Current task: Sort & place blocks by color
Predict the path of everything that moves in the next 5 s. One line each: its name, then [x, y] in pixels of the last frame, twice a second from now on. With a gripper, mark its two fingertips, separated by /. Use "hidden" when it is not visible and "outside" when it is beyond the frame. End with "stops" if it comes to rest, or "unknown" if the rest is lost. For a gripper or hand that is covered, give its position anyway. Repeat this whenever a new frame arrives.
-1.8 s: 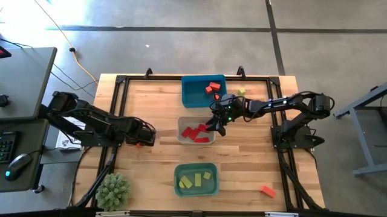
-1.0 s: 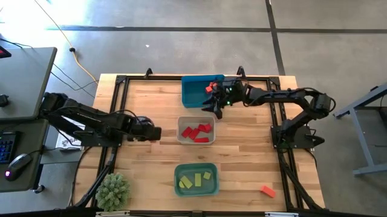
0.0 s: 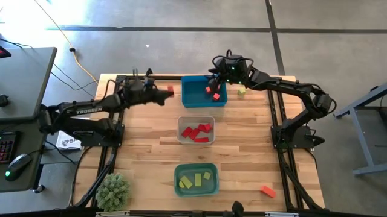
orange rectangular block: [171, 90] [171, 68] [185, 78] [188, 85] [189, 89] [190, 94] [191, 97] [191, 97] hidden hidden [191, 97]
robot's left gripper: [172, 93]/[173, 93] [172, 68]/[174, 71] [184, 79]/[185, 81] [187, 86]/[188, 88] [188, 88]/[190, 91] [188, 84]/[192, 89] [192, 79]/[195, 84] [192, 82]/[195, 87] [196, 87]/[199, 93] [200, 104]/[203, 109] [203, 126]/[205, 132]
robot's right gripper: [204, 76]/[208, 72] [208, 70]/[214, 67] [210, 71]/[215, 68] [214, 75]/[220, 72] [219, 79]/[225, 77] [216, 99]/[221, 97] [223, 115]/[228, 114] [231, 141]/[237, 139] [244, 162]/[250, 158] [256, 179]/[262, 172] [267, 195]/[271, 186]

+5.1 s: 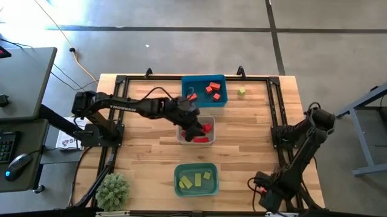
orange rectangular block: [268, 191] [268, 191] hidden hidden hidden [221, 142] [211, 117] [210, 95] [212, 75] [210, 83] [207, 87]
orange cube: [209, 90] [209, 90] [209, 90] [209, 90] [209, 90] [209, 90] [209, 90] hidden hidden hidden [204, 96]
robot's left gripper: [203, 128]/[205, 134] [202, 135]/[204, 142] [202, 136]/[205, 143] [203, 122]/[206, 128] [201, 103]/[204, 110] [192, 87]/[195, 94] [182, 77]/[186, 84] [178, 78]/[182, 85] [178, 79]/[181, 86] stops
robot's right gripper: [268, 195]/[272, 187] [266, 195]/[271, 187] [266, 195]/[271, 189] [262, 196]/[264, 193] [244, 179]/[247, 177] [228, 152]/[232, 150] [210, 121]/[212, 120] [206, 90]/[209, 88] [209, 77]/[212, 76] [207, 87]/[211, 86] [208, 86]/[216, 84]

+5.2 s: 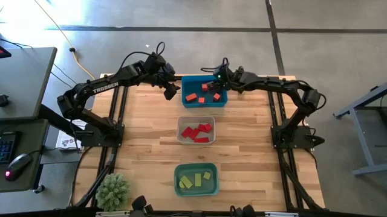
yellow-green cube: [242, 92] [242, 92] [242, 92] [242, 92] [242, 92] hidden hidden hidden hidden [208, 147] [206, 173]
robot's left gripper: [176, 81]/[180, 88] [176, 81]/[180, 88] [176, 81]/[180, 88] [177, 80]/[180, 87] [179, 77]/[183, 84] [179, 77]/[183, 84] [179, 77]/[183, 84] [179, 77]/[183, 84] [179, 77]/[183, 84] [182, 91]/[186, 97] [182, 116]/[185, 125]
robot's right gripper: [213, 83]/[221, 80] [225, 76]/[234, 71] [239, 79]/[247, 74] [242, 84]/[250, 81] [237, 89]/[244, 86] [236, 94]/[243, 91] [238, 95]/[241, 94] [230, 97]/[233, 96] [209, 119]/[211, 117] [207, 148]/[208, 145] [208, 178]/[208, 174]

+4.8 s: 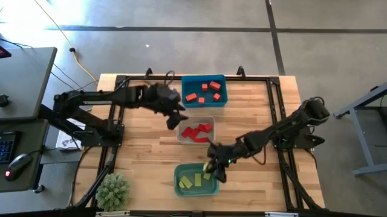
yellow-green cube: [207, 167] [206, 183] [205, 187] stops
robot's left gripper: [185, 110]/[188, 117] [176, 126]/[178, 135] [170, 139]/[171, 149] [161, 141]/[159, 150] [153, 132]/[151, 141] [150, 134]/[146, 143] [151, 131]/[149, 141] [152, 123]/[151, 133] stops
robot's right gripper: [206, 170]/[207, 166] [207, 181]/[208, 175] [204, 180]/[205, 175] [194, 159]/[196, 154] [190, 137]/[190, 132] [195, 127]/[194, 122] [233, 105]/[233, 98] [255, 103]/[257, 97] [249, 117]/[250, 111] [244, 120]/[246, 115] [244, 120]/[246, 115]

